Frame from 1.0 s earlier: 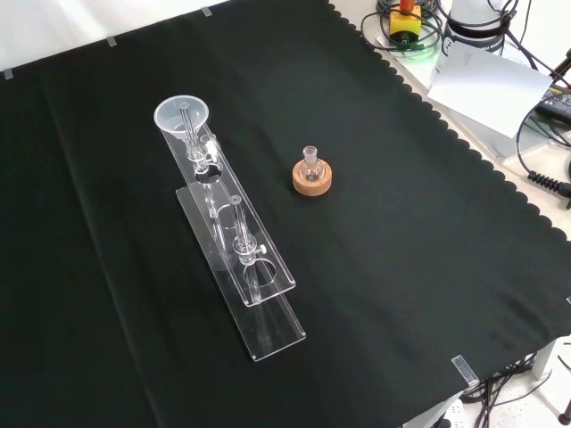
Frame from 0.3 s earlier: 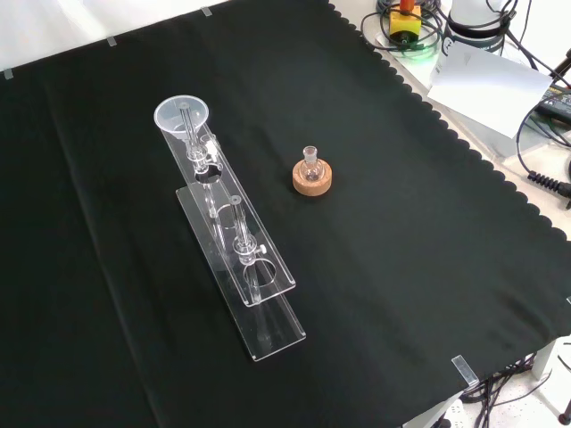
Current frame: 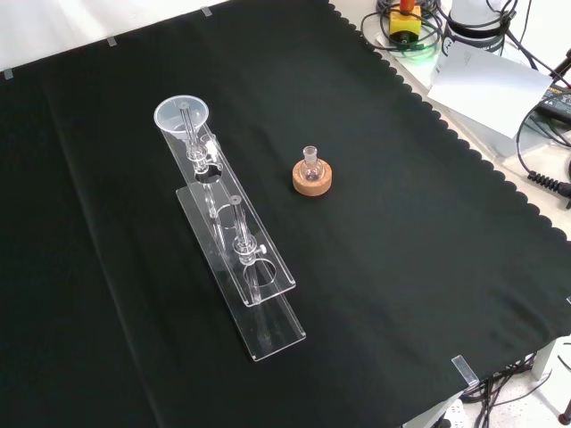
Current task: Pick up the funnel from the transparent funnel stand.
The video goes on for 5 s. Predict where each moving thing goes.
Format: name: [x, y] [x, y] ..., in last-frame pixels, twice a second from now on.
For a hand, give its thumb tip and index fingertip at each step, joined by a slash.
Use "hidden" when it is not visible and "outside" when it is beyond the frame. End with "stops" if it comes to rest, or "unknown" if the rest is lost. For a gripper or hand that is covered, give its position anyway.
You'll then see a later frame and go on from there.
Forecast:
white five-fingered robot hand: outside outside outside [203, 21]/[146, 15] [204, 69]/[140, 62] [215, 96]/[140, 91] [220, 112]/[141, 110] [223, 118]/[141, 120] [223, 121]/[141, 124] [219, 122]/[138, 125] [218, 123]/[137, 128]

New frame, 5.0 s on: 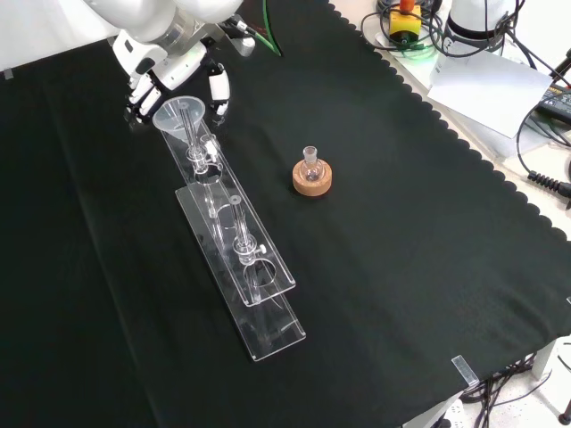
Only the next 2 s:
translucent plastic funnel: [180, 122] [180, 122] [186, 111] [191, 74] [194, 52]
white five-fingered robot hand: [218, 123]/[137, 128] [218, 122]/[138, 127] [219, 116]/[146, 119] [222, 81]/[147, 75] [225, 61]/[148, 49]

